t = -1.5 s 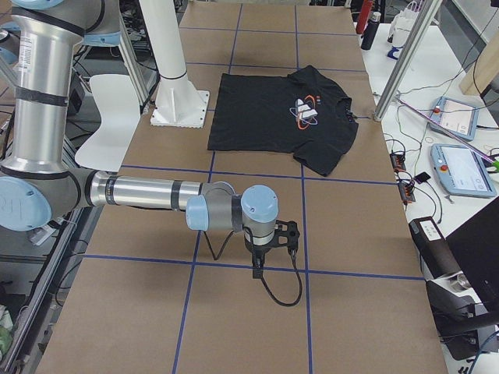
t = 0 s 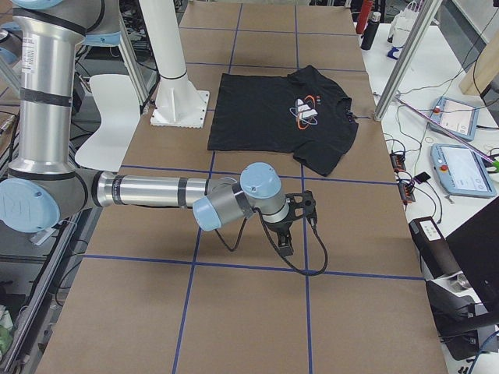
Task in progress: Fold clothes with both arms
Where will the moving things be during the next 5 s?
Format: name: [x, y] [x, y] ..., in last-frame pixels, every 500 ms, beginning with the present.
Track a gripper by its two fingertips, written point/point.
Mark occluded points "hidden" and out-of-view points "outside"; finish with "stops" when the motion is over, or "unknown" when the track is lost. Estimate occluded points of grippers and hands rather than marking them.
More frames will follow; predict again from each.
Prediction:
robot's left gripper: outside outside [329, 3]/[321, 9] [335, 20]/[328, 27] [334, 27]/[327, 35] stops
robot's right gripper: [285, 224]/[289, 251] [307, 204]/[313, 229] [341, 171]/[349, 194] [344, 152]/[348, 171] [336, 162]/[339, 180] [326, 168]/[328, 182] [321, 170]/[323, 180] [322, 173]/[323, 175] [326, 171]/[326, 171] [327, 150]/[327, 150] [321, 127]/[321, 127]

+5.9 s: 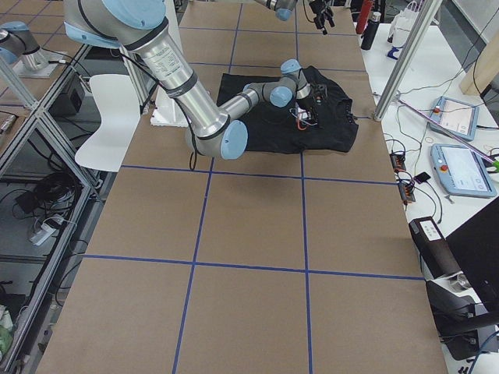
robot's left gripper: [332, 28]/[325, 35] [330, 33]/[325, 39] [319, 50]/[318, 56] [314, 59]/[313, 66] [312, 64]/[311, 70] [312, 67]/[312, 68] [313, 67]/[313, 67] [316, 71]/[316, 71] [313, 85]/[313, 85] [313, 89]/[314, 91] [311, 75]/[308, 82]
robot's right gripper: [317, 124]/[317, 126] [328, 117]/[329, 129] [334, 136]/[339, 151] [329, 153]/[336, 169] [328, 157]/[335, 174] [328, 157]/[335, 173] [328, 157]/[335, 173] [328, 157]/[335, 173] [328, 157]/[335, 174] [328, 156]/[334, 173] [327, 161]/[331, 178]

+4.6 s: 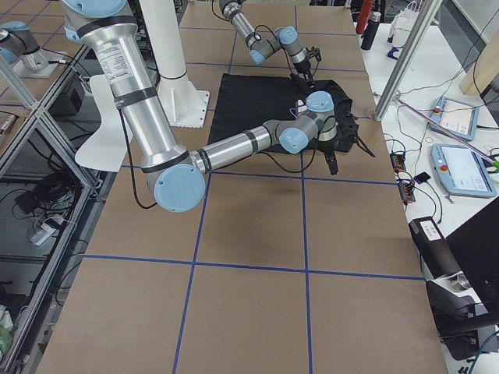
robot's left gripper: [314, 88]/[314, 90] [308, 72]/[304, 79] [290, 65]/[284, 71] [267, 62]/[262, 68] [246, 64]/[242, 70] [232, 69]/[229, 75] [226, 73]/[224, 77] stops
robot's right gripper: [328, 156]/[333, 173] [326, 162]/[329, 180] [305, 149]/[304, 167] [255, 122]/[253, 137] [228, 119]/[226, 134] [223, 117]/[220, 132] [224, 117]/[221, 132] [224, 116]/[221, 132] [224, 117]/[221, 132] [221, 122]/[218, 137] [217, 130]/[214, 144]

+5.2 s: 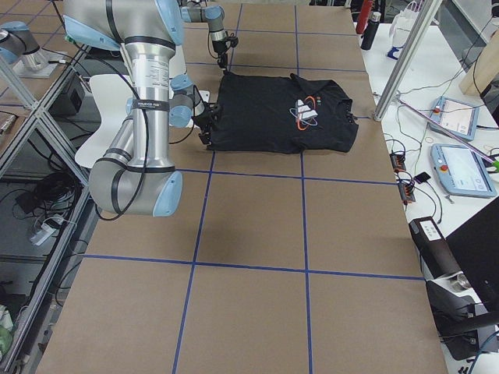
black printed T-shirt: [282, 115] [282, 115] [282, 115] [282, 115] [282, 115] [282, 115] [284, 114] [282, 112] [271, 109] stops
robot's left gripper: [226, 75]/[226, 75] [227, 74]/[227, 74] [227, 74]/[227, 74] [227, 73]/[227, 74] [228, 73]/[227, 74] [228, 73]/[227, 73] [227, 72]/[227, 72] [223, 64]/[223, 64] [217, 57]/[217, 57] [195, 52]/[195, 52] [216, 58]/[216, 58]
robot's right gripper: [216, 132]/[213, 146] [212, 137]/[209, 149] [210, 142]/[208, 151] [209, 145]/[208, 152] [209, 147]/[207, 153] [209, 148]/[209, 148] [213, 140]/[213, 140] [223, 129]/[223, 129] [211, 112]/[211, 112] [180, 103]/[180, 103] [212, 114]/[212, 114]

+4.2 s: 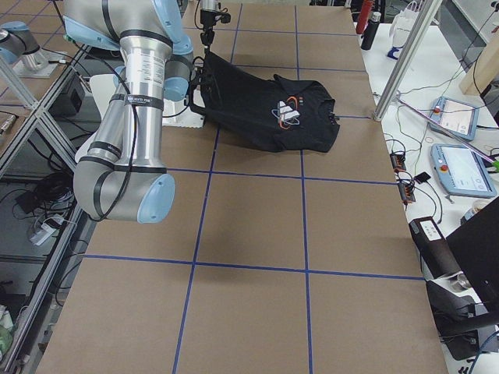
black printed T-shirt: [267, 108] [270, 110] [273, 113] [276, 116] [278, 116] [280, 116] [282, 116] stops
robot's left gripper: [209, 55]/[209, 55] [195, 53]/[195, 53] [236, 59]/[236, 59] [269, 54]/[269, 55] [279, 54]/[279, 54] [292, 61]/[292, 61] [301, 70]/[301, 70] [306, 72]/[306, 72] [310, 69]/[310, 69] stops
robot's right gripper: [195, 105]/[195, 105] [186, 106]/[186, 107] [231, 116]/[231, 116] [266, 119]/[266, 119] [283, 120]/[283, 120] [297, 130]/[297, 130] [303, 138]/[303, 138] [304, 144]/[304, 144] [307, 145]/[307, 145] [309, 148]/[309, 148] [311, 149]/[311, 149]

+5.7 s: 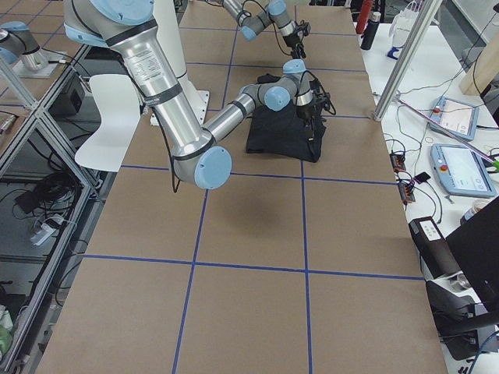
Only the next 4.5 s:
black printed T-shirt: [286, 118] [286, 118] [286, 118] [286, 118] [286, 118] [286, 118] [288, 114] [294, 107] [300, 104] [306, 101]
robot's left gripper: [304, 59]/[302, 67] [288, 58]/[285, 66] [271, 71]/[268, 77] [265, 76]/[263, 81] [263, 79]/[262, 81] [261, 80]/[261, 80] [276, 71]/[276, 71] [307, 64]/[307, 64] [330, 65]/[330, 65] [332, 54]/[328, 60]
robot's right gripper: [313, 132]/[313, 143] [307, 128]/[307, 141] [306, 127]/[307, 140] [306, 126]/[307, 139] [306, 126]/[307, 139] [306, 125]/[307, 138] [305, 125]/[306, 139] [305, 126]/[306, 139] [304, 126]/[305, 139] [308, 125]/[309, 139]

